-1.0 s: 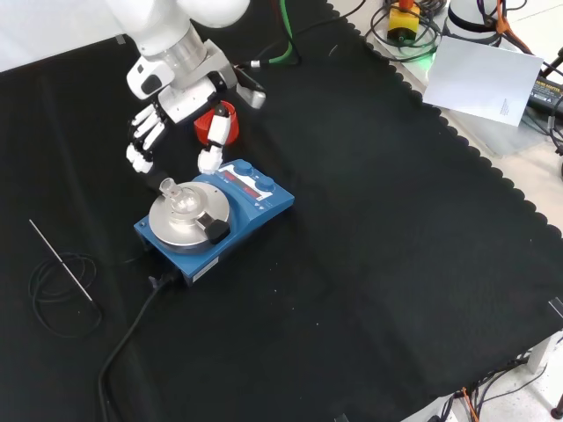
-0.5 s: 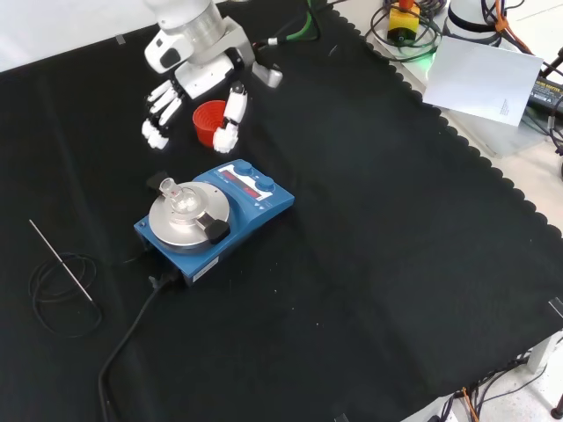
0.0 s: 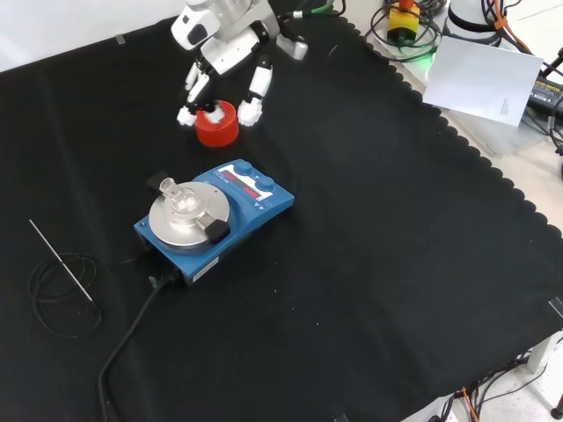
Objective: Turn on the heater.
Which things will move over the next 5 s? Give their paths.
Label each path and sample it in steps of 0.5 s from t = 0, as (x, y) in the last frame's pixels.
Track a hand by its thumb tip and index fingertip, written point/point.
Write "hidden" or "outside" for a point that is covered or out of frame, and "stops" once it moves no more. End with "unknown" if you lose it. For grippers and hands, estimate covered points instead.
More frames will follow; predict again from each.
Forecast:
white robot hand: (246, 121)/(185, 121) (276, 111)/(223, 120) (303, 115)/(252, 129) (310, 127)/(262, 145) (311, 134)/(265, 156) (312, 140)/(268, 165) (313, 144)/(269, 171) (313, 147)/(270, 175) (312, 150)/(269, 177) stops

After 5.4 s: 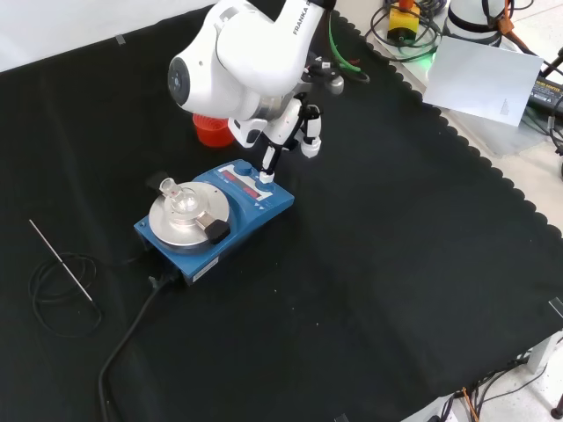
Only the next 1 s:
white robot hand: (309, 154)/(266, 181) (307, 149)/(262, 176) (304, 144)/(258, 170)

